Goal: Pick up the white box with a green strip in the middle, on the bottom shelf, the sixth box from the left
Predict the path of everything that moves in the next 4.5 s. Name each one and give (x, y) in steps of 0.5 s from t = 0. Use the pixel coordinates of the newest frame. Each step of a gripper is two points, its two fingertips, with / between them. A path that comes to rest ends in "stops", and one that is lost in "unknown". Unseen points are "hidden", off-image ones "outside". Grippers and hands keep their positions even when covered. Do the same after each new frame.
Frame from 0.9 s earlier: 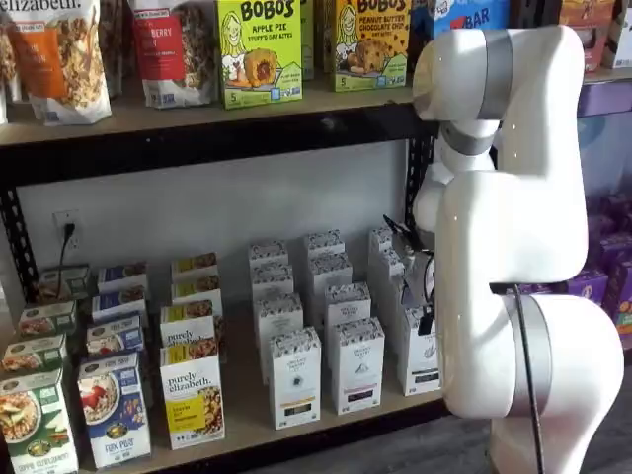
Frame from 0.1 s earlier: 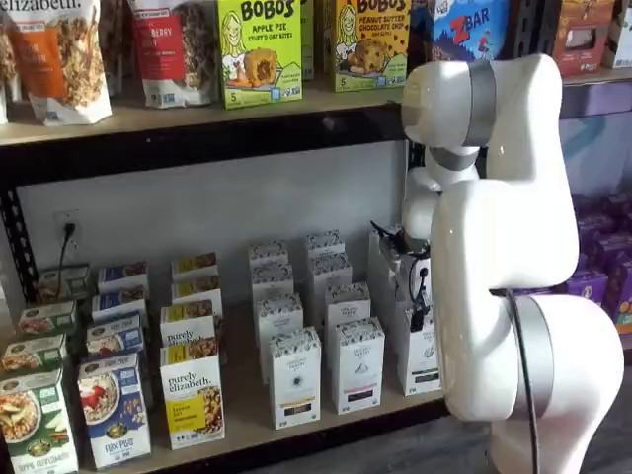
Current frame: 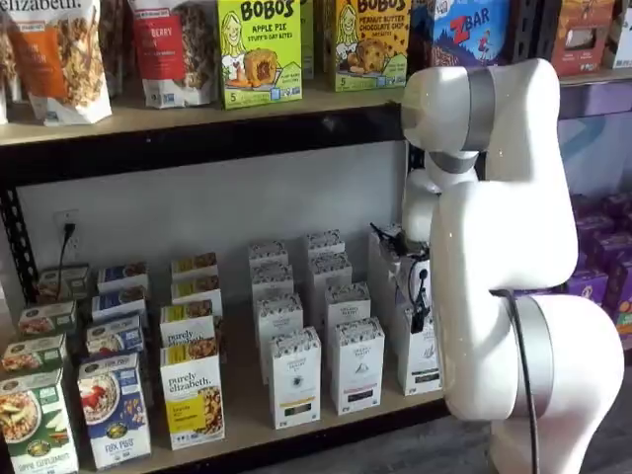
white box with green strip: (425, 350) (425, 350) (425, 350) (425, 350) (425, 350) (425, 352) (428, 358) (430, 365) (428, 360) (427, 356)
robot gripper: (416, 333)/(410, 314) (420, 339)/(413, 320) (425, 344)/(417, 325) (425, 343)/(418, 328) (424, 342)/(418, 329) (424, 342)/(418, 330) (427, 348)/(421, 336) (430, 354)/(424, 341) (430, 346)/(423, 333) (430, 341)/(423, 328)

